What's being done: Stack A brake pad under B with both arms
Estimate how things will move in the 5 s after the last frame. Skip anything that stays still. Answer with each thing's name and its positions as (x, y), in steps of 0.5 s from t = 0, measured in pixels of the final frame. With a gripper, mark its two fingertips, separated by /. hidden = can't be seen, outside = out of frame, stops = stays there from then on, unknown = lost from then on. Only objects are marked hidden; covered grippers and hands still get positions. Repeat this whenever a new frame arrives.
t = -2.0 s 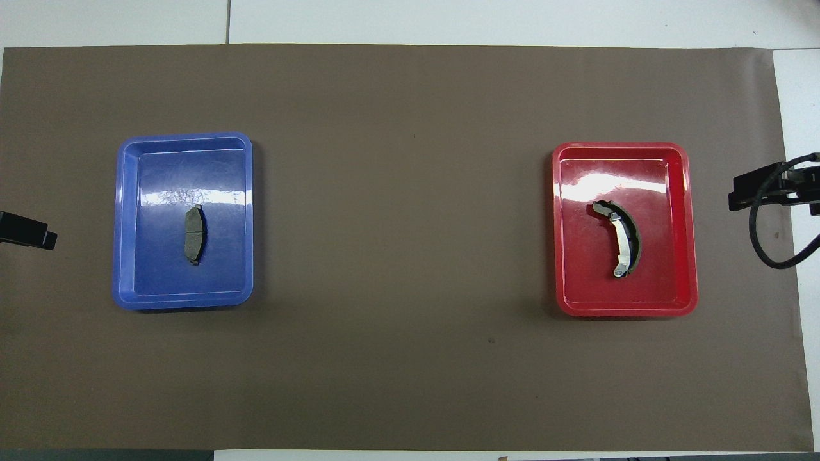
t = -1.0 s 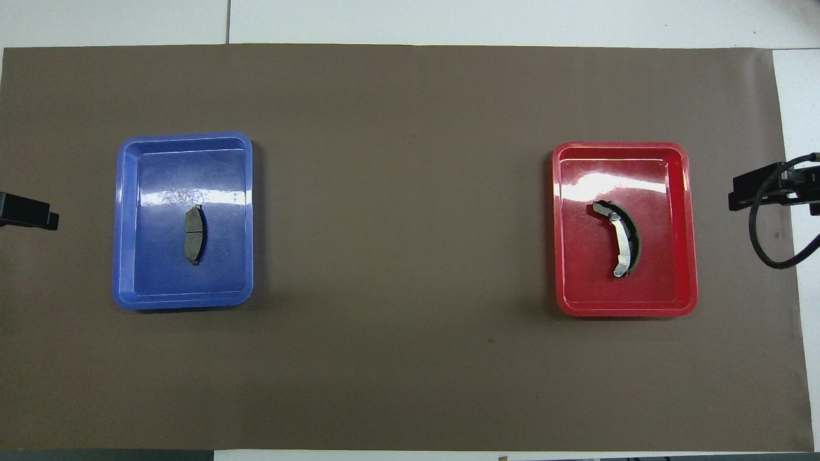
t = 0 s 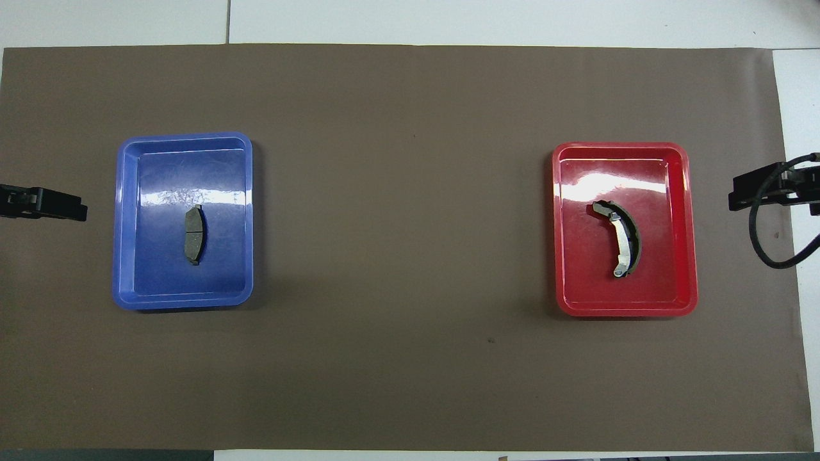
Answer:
flat dark brake pad: (195, 234) (195, 234) (195, 234) (195, 234) (193, 234) (190, 233) (179, 224) (173, 222) (245, 232) hidden hidden
curved brake shoe with silver rib: (619, 238) (619, 238) (619, 238) (619, 238) (619, 238) (619, 238) (618, 239) (621, 236) (629, 226) (633, 220) (634, 214)
robot's left gripper: (76, 210)/(10, 208) (145, 214)/(91, 209) (197, 230)/(152, 227) (203, 234)/(161, 232) (200, 234)/(173, 233) (196, 233)/(177, 232) (186, 225)/(167, 225) (176, 222)/(155, 221) (310, 243)/(289, 243) (395, 239)/(376, 240) (407, 240)/(389, 241)
robot's right gripper: (814, 205)/(737, 201) (813, 205)/(736, 201) (747, 208)/(684, 208) (675, 223)/(626, 230) (661, 234)/(615, 240) (653, 237)/(610, 243) (642, 238)/(615, 244) (639, 240)/(619, 242) (647, 232)/(626, 230) (649, 227)/(627, 226) (651, 223)/(629, 221)

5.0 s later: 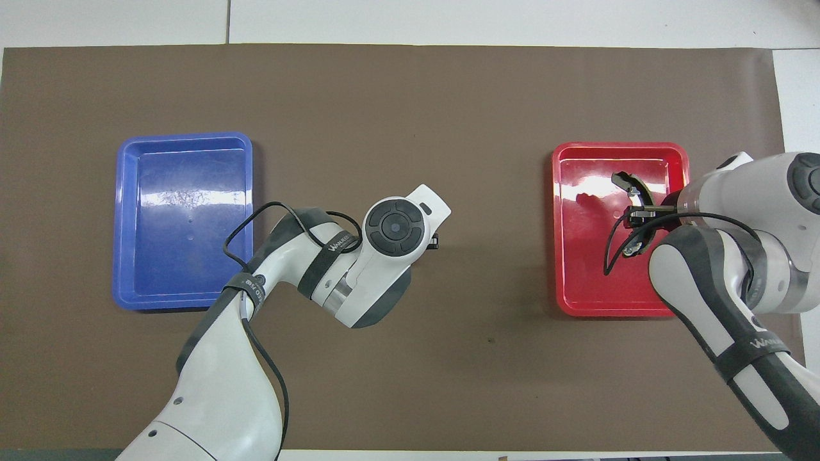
curved brake shoe with silver rib: (634, 214) (613, 214) (533, 226) (453, 233) hidden hidden hidden hidden (393, 238) stops
robot's left gripper: (408, 240)/(389, 241) (370, 220)/(327, 220) (247, 210)/(193, 208) (129, 201)/(70, 198) (105, 204)/(42, 201) (73, 205)/(5, 203) (74, 208)/(7, 206) (62, 210)/outside stops
robot's right gripper: (651, 223)/(629, 221) (635, 221)/(613, 221) (555, 234)/(533, 233) (471, 245)/(449, 242) (420, 251)/(399, 247) (418, 248)/(397, 244) (420, 247)/(400, 245) (419, 248)/(399, 246) (416, 247)/(395, 245) stops

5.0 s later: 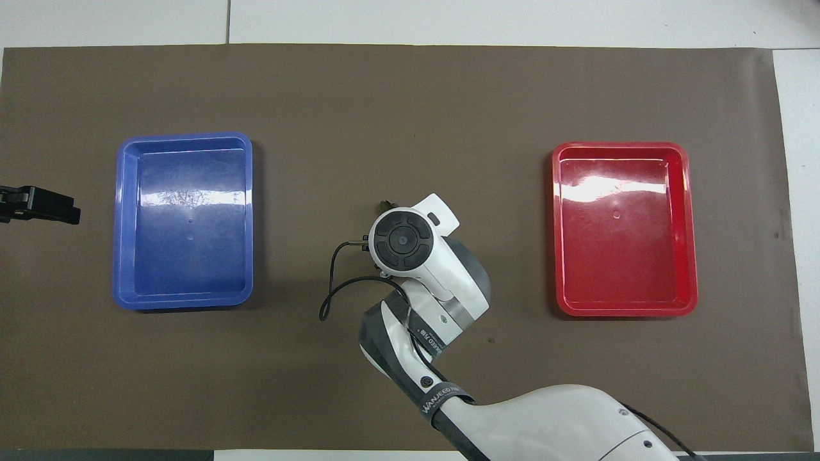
robot's right gripper: (418, 247)/(390, 245) (436, 240)/(390, 235) (573, 191)/(518, 181) (709, 198)/(645, 189) (793, 223)/(720, 215) (798, 211)/(723, 203) (806, 209)/(730, 200) (804, 211)/(728, 205) (795, 210)/(720, 204) stops

